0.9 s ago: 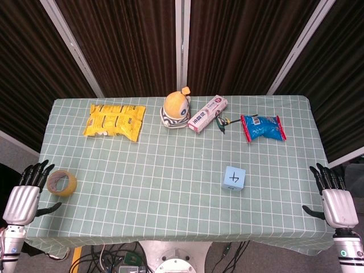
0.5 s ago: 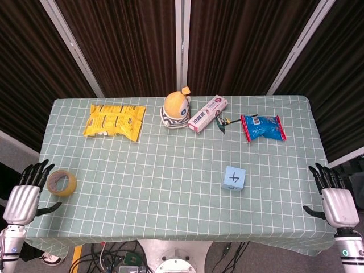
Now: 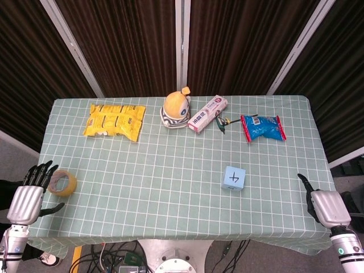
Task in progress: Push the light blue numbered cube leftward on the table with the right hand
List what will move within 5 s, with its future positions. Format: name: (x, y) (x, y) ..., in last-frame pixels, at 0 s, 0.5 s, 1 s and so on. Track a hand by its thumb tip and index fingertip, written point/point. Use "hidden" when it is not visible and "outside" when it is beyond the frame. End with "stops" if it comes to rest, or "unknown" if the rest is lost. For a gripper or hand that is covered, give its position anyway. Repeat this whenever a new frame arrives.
light blue numbered cube: (234, 179) (234, 179) (232, 177) (228, 175) (225, 173) (223, 174) (218, 175) (214, 182) (212, 189) (216, 193) (216, 193)
left robot hand: (64, 204)/(58, 165) (64, 203)/(59, 164) (63, 203)/(56, 164) (60, 202)/(54, 164) (58, 202)/(51, 164) (56, 202)/(49, 164) (54, 202)/(47, 164) (52, 202)/(43, 164) stops
right robot hand: (309, 211)/(298, 174) (282, 212)/(265, 181) (267, 202)/(250, 174) (255, 193)/(237, 167) (249, 185)/(231, 163) (244, 182)/(227, 162) (235, 181)/(218, 163) (225, 185)/(209, 170) (220, 194)/(203, 182) (220, 200)/(206, 194) (217, 195)/(194, 176)

